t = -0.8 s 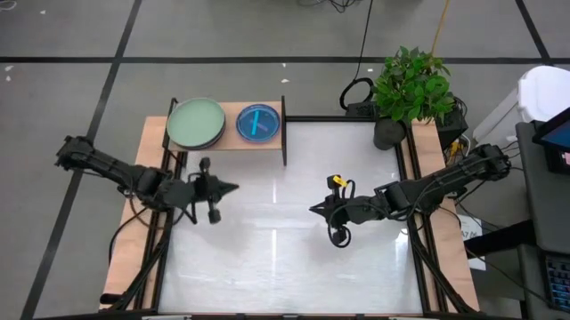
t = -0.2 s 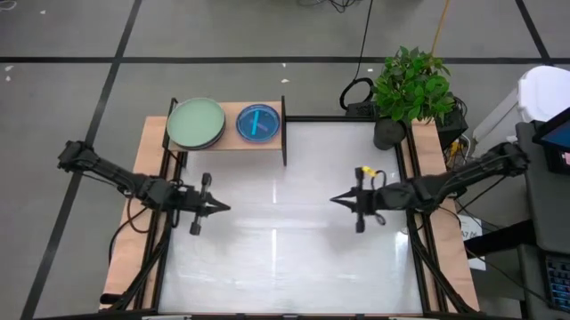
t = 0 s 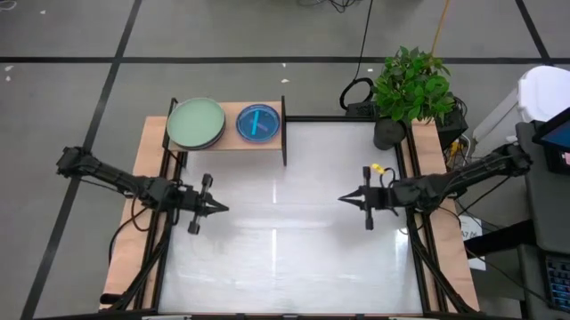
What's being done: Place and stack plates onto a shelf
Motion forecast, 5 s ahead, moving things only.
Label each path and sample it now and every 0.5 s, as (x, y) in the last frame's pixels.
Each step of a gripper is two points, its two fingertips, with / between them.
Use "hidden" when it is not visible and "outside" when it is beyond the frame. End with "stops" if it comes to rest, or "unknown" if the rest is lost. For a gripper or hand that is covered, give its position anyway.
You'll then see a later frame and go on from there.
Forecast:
robot's left gripper: (228, 210)/(228, 210) (229, 206)/(229, 206) (230, 201)/(230, 201) (224, 201)/(224, 201) stops
robot's right gripper: (337, 199)/(337, 199) (345, 199)/(345, 199) (349, 198)/(349, 198) (352, 197)/(352, 197) (355, 195)/(355, 195) (359, 193)/(359, 193) (357, 193)/(357, 193) (357, 190)/(357, 190) stops

